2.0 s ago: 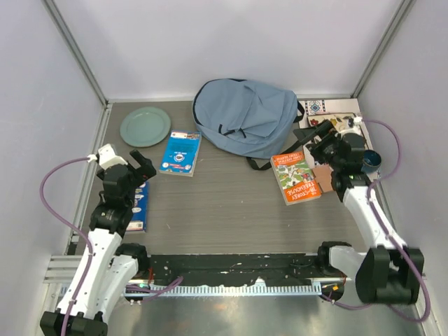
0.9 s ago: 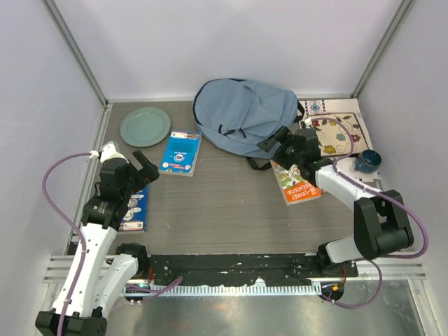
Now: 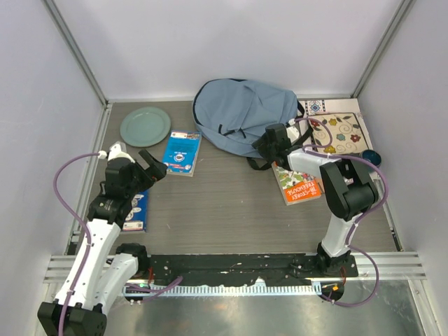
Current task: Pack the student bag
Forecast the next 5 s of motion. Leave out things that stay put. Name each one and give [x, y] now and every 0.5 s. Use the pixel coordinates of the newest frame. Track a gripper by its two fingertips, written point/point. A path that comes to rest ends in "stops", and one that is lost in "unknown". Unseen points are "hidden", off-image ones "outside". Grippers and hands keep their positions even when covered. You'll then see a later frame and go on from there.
blue backpack: [245, 118] [243, 115] [240, 114] [240, 139] [239, 159] [239, 159] [240, 148] [224, 165] stops
light blue book: [181, 153] [181, 153] [180, 154] [178, 158] [174, 167] [174, 167] [174, 167] [172, 167] hidden hidden [171, 167]
robot's left gripper: [146, 178]/[165, 165] [148, 179]/[167, 166] [145, 177]/[164, 164] [148, 173]/[166, 162] [166, 176]/[183, 165] [192, 167]/[199, 163] [203, 153]/[204, 152] [189, 191]/[191, 190] [169, 192]/[185, 184] [185, 177]/[204, 171] [202, 187]/[221, 185]
robot's right gripper: [253, 145]/[261, 154] [254, 142]/[254, 142] [255, 120]/[255, 121] [261, 163]/[261, 163] [270, 191]/[271, 191] [271, 190]/[271, 191] [271, 181]/[272, 181] [268, 183]/[269, 183] [279, 173]/[291, 180] [260, 187]/[272, 197] [255, 187]/[267, 200]

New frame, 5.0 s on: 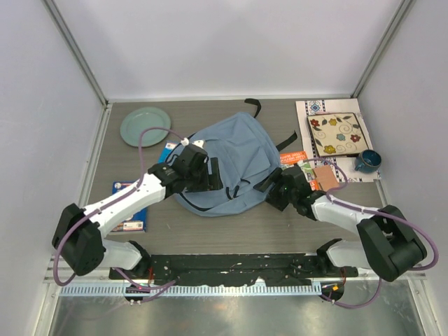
blue backpack: [224, 166] [224, 166] [225, 166] [229, 167] [231, 167] [232, 167] [231, 157] [230, 155] stops
robot's left gripper: [203, 188]/[222, 186] [209, 190]/[228, 187] [216, 192]/[232, 189] [223, 196]/[231, 192] [228, 196]/[229, 195] [229, 192]/[230, 192] [220, 185]/[221, 185] [213, 186]/[213, 186] [217, 184]/[217, 184] [224, 184]/[224, 184] [227, 184]/[227, 184]
robot's right gripper: [255, 187]/[267, 200] [254, 186]/[259, 193] [256, 188]/[256, 189] [258, 188]/[258, 189] [259, 189]/[259, 189] [260, 189]/[260, 189] [261, 175]/[261, 176] [258, 169]/[265, 176] [262, 181]/[272, 191] [241, 189]/[250, 201] [232, 181]/[240, 194]

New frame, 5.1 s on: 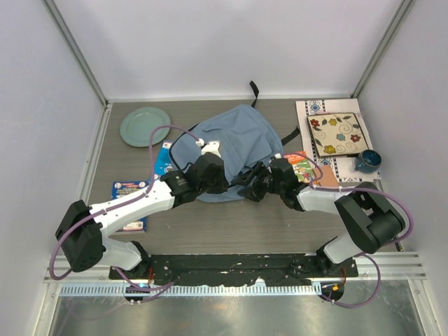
blue backpack: [228, 155] [228, 154] [229, 150] [230, 144] [228, 139] stops
robot's left gripper: [228, 184]/[228, 184] [228, 183]/[228, 183] [206, 177]/[206, 177] [192, 178]/[192, 178] [215, 184]/[215, 184] [209, 183]/[221, 183] [204, 181]/[226, 181] [210, 179]/[224, 178] [214, 176]/[219, 175] [218, 175]/[218, 175] [220, 176]/[220, 175]
robot's right gripper: [232, 182]/[238, 192] [233, 186]/[233, 186] [244, 172]/[244, 172] [252, 165]/[252, 165] [254, 155]/[258, 157] [260, 172]/[272, 180] [253, 176]/[263, 184] [251, 176]/[262, 185] [251, 177]/[261, 185] [248, 176]/[257, 185] [233, 175]/[240, 187]

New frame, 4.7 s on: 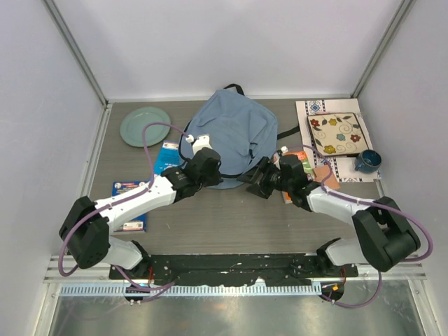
blue backpack: [230, 139] [230, 139] [230, 140] [231, 143] [228, 146] [229, 147] [231, 148] [232, 148] [232, 148] [234, 150] [238, 149]
robot's left gripper: [220, 175]/[220, 175] [220, 175]/[221, 175] [213, 174]/[214, 174] [201, 174]/[201, 174] [205, 179]/[205, 179] [212, 180]/[212, 180] [219, 182]/[219, 182] [216, 179]/[217, 179] [201, 172]/[201, 172] [192, 164]/[192, 164] [193, 156]/[193, 156]
robot's right gripper: [238, 178]/[247, 188] [231, 173]/[236, 183] [235, 172]/[236, 173] [254, 170]/[255, 170] [256, 164]/[265, 169] [253, 178]/[262, 189] [236, 177]/[243, 191] [239, 181]/[239, 182] [246, 181]/[246, 182] [249, 182]/[249, 183] [250, 183]/[250, 183]

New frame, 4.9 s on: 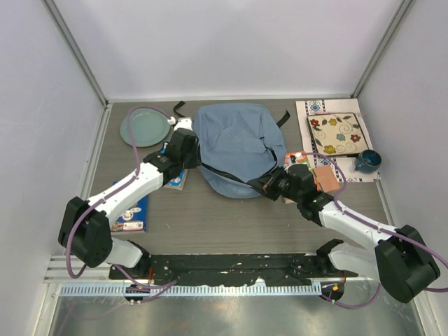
robot's left gripper: [193, 157]/[193, 157] [189, 154]/[189, 154] [176, 149]/[188, 147] [158, 153]/[183, 148] [154, 175]/[177, 167] [156, 181]/[179, 171] [140, 183]/[164, 171] [111, 199]/[127, 179] [112, 212]/[125, 191] [108, 215]/[122, 194] [110, 211]/[123, 190]
robot's right gripper: [250, 183]/[251, 184] [249, 184]/[250, 185] [249, 187]/[251, 190] [240, 180]/[249, 188] [266, 171]/[283, 180] [276, 168]/[294, 177] [238, 180]/[254, 184] [198, 197]/[215, 194] [178, 206]/[194, 203] [168, 205]/[185, 202] [166, 204]/[183, 201]

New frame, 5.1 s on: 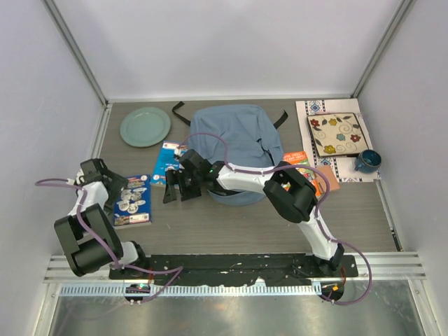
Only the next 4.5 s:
dark blue illustrated book: [132, 202] [143, 203] [147, 203] [147, 201] [146, 200] [144, 188] [155, 166] [164, 156] [177, 153] [188, 156]
robot's left gripper: [114, 208]/[125, 187] [129, 217]/[138, 195] [136, 217]/[142, 201] [138, 213]/[141, 205] [138, 209]/[139, 206] [130, 192]/[131, 189] [139, 173]/[139, 171] [146, 159]/[147, 158] [158, 154]/[159, 153] [167, 155]/[168, 153]
robot's right gripper: [165, 203]/[181, 200] [159, 201]/[176, 198] [158, 200]/[169, 199] [161, 198]/[170, 197] [163, 197]/[170, 197] [162, 196]/[176, 195] [182, 164]/[192, 168] [188, 168]/[197, 172] [187, 161]/[193, 167] [188, 164]/[190, 166]

